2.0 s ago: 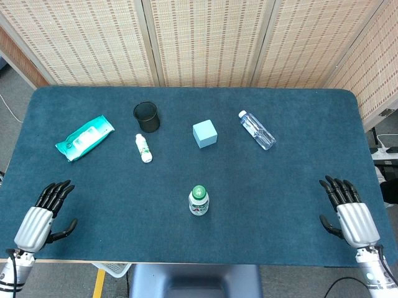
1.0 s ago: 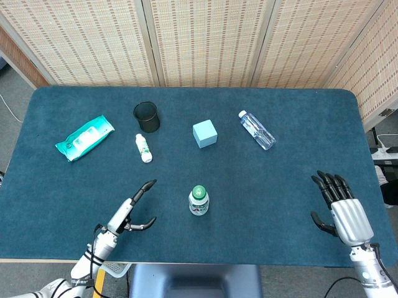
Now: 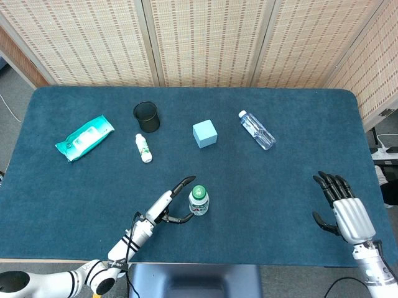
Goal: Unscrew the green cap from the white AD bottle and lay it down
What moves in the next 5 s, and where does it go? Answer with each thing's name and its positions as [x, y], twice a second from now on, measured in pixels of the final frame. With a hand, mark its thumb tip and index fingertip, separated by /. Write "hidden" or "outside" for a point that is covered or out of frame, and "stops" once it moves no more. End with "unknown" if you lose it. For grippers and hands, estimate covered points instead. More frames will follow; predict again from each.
green bottle cap: [199, 192] [203, 192] [198, 190] [200, 192] [204, 193] [206, 194] [206, 194] [204, 191] [205, 191] stops
left robot hand: [193, 214]/[195, 177] [206, 214]/[209, 178] [207, 207]/[213, 183] [208, 208]/[212, 195] [210, 209]/[214, 195] stops
right robot hand: [313, 212]/[313, 176] [315, 213]/[316, 177] [315, 214]/[315, 178] [284, 211]/[278, 179] [241, 204]/[228, 181] [221, 204]/[207, 182] [218, 209]/[201, 188] [217, 214]/[199, 196] [226, 203]/[209, 183] [220, 206]/[205, 183] [215, 202]/[199, 183]

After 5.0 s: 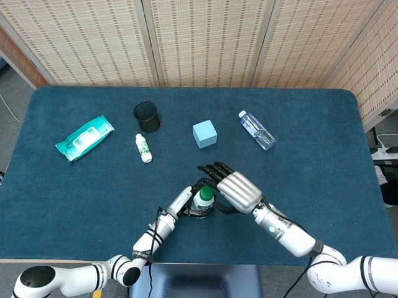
white AD bottle: [202, 203] [201, 204] [202, 204] [200, 203] [196, 202] [194, 202] [192, 200] [184, 195] [169, 189] [158, 198] [165, 201]
green bottle cap: [206, 193] [207, 194] [208, 194] [217, 189] [236, 190] [244, 204] [233, 216] [226, 219] stops
left robot hand: [211, 210]/[215, 195] [211, 211]/[216, 196] [212, 211]/[216, 196] [209, 210]/[213, 197] [204, 210]/[208, 198] [202, 210]/[206, 189] [200, 208]/[203, 173] [192, 203]/[196, 172] [178, 198]/[186, 173] [167, 211]/[180, 181] [178, 214]/[188, 182]
right robot hand: [215, 202]/[199, 183] [211, 202]/[200, 184] [210, 203]/[201, 185] [219, 197]/[210, 182] [238, 198]/[228, 186] [251, 206]/[239, 190] [253, 207]/[237, 181] [257, 203]/[241, 174] [261, 199]/[247, 169] stops

